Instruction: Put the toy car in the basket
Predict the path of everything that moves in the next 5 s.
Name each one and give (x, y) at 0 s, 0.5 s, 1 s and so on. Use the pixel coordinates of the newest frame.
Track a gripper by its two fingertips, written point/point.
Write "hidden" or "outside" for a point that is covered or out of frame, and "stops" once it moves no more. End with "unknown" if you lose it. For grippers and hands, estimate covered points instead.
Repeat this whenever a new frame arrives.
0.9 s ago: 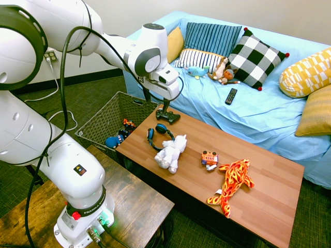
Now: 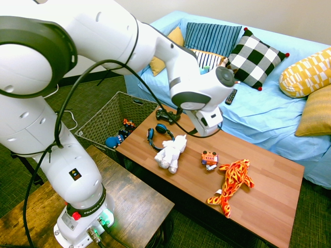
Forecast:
orange toy truck: (209, 160) (209, 160) (209, 160) (210, 160) (210, 160) (207, 151) (202, 138) (197, 126) (176, 123) (150, 123) (123, 123)
gripper: (189, 132)/(180, 116) (205, 145)/(199, 130) (209, 160)/(205, 146) (214, 160)/(210, 146) (214, 162)/(210, 148) (215, 161)/(212, 151) (216, 156)/(213, 148) (209, 134)/(204, 127) (152, 106)/(147, 102) (109, 95)/(104, 92) (112, 85)/(108, 83)

